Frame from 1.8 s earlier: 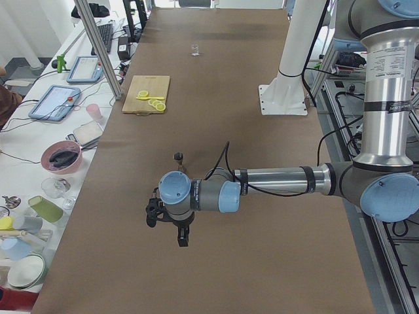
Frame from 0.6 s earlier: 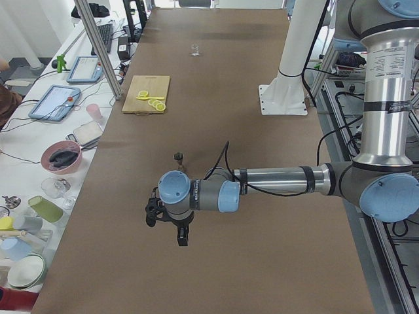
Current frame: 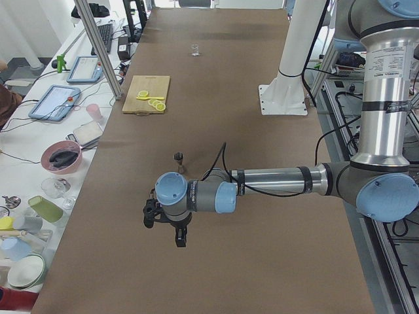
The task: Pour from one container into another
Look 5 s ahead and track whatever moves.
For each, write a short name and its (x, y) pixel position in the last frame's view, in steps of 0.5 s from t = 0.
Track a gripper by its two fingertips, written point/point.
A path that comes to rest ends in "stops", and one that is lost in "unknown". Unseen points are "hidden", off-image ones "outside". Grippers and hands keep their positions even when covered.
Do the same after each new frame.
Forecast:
robot's left gripper: (184, 241)/(185, 217) (180, 235)/(182, 211) (188, 222)/(187, 199) (212, 196)/(208, 174) (225, 159)/(218, 141) (232, 148)/(225, 132) (226, 148)/(221, 132) (219, 149)/(215, 133) (213, 153)/(211, 137) (205, 156)/(205, 140) (199, 152)/(200, 137)
robot's right gripper: (213, 1)/outside (212, 0)/outside (212, 0)/outside (212, 1)/outside (210, 4)/(211, 0) (210, 11)/(210, 7) (211, 17)/(211, 13) (212, 21)/(211, 18) (213, 25)/(210, 21) (212, 30)/(208, 26) (211, 32)/(205, 28)

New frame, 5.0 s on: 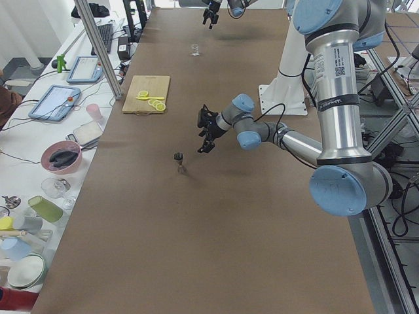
robot's left gripper: (199, 152)/(200, 137) (199, 150)/(201, 136) (201, 154)/(201, 140) (202, 163)/(200, 148) (199, 165)/(196, 150) (195, 166)/(192, 151) (192, 165)/(189, 151) (188, 167)/(186, 154) (187, 170)/(185, 157) (186, 172)/(183, 159) (184, 171)/(181, 157)
robot's right gripper: (211, 32)/(205, 28) (209, 33)/(203, 29) (208, 32)/(201, 28) (205, 32)/(198, 28) (203, 33)/(196, 28) (201, 35)/(193, 29) (202, 35)/(195, 29) (205, 35)/(198, 30) (209, 39)/(201, 36) (209, 42)/(200, 38) (205, 43)/(196, 39)

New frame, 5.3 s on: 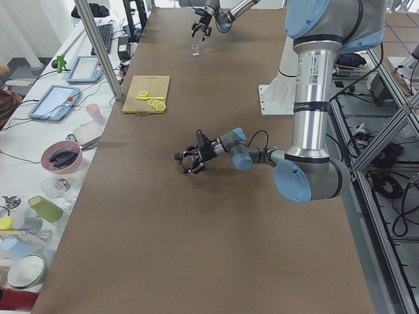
steel jigger: (179, 163) (179, 163) (179, 163) (179, 163) (179, 163) (179, 163) (177, 159) (175, 155) (174, 151) (170, 132) (169, 119)
robot's left gripper: (183, 172)/(180, 158) (181, 172)/(178, 159) (180, 172)/(177, 158) (180, 172)/(176, 158) (179, 170)/(177, 158) (178, 169)/(176, 162) (177, 169)/(175, 164) (175, 166)/(174, 162) (170, 157)/(170, 154) (168, 142)/(168, 139) (165, 121)/(166, 119)
robot's right gripper: (203, 44)/(194, 40) (203, 45)/(193, 42) (201, 47)/(191, 44) (200, 49)/(189, 46) (200, 50)/(190, 47) (201, 51)/(190, 48) (200, 52)/(190, 49) (201, 54)/(190, 51) stops

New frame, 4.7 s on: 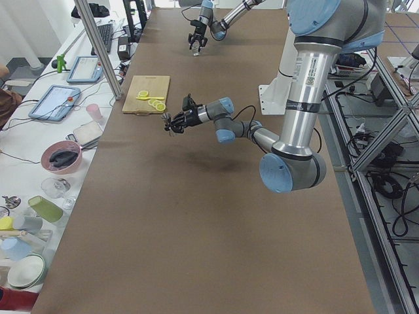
steel jigger: (169, 124) (169, 115) (169, 105) (170, 96) (175, 92) (181, 88) (187, 83) (194, 81) (201, 78) (206, 77) (207, 76)
small clear glass: (195, 50) (194, 49) (193, 48) (193, 47) (191, 46) (190, 44) (189, 43) (189, 41) stops
robot's left gripper: (166, 130)/(166, 128) (164, 115)/(165, 112) (163, 106)/(164, 104) (167, 101)/(168, 98) (170, 99)/(172, 97) (175, 92)/(177, 91) (184, 86)/(186, 85) (199, 79)/(202, 78) (202, 78)/(205, 77) stops
robot's right gripper: (199, 54)/(192, 52) (198, 54)/(192, 53) (197, 54)/(192, 52) (196, 52)/(190, 50) (193, 50)/(187, 49) (191, 49)/(185, 47) (192, 47)/(186, 45) (191, 44)/(185, 42) stops

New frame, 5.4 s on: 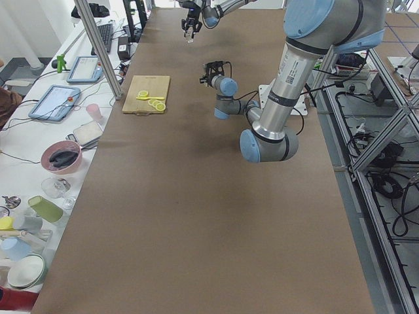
small clear glass: (190, 37) (189, 34) (188, 32) (192, 36) (196, 41) (201, 43) (206, 45) (207, 46) (207, 48) stops
robot's right gripper: (193, 41)/(186, 40) (192, 39)/(185, 38) (190, 37)/(184, 35) (193, 39)/(186, 37) (198, 45)/(191, 43) (206, 50)/(198, 49) (211, 51)/(203, 50) (212, 52)/(203, 51) (211, 54)/(203, 53) stops

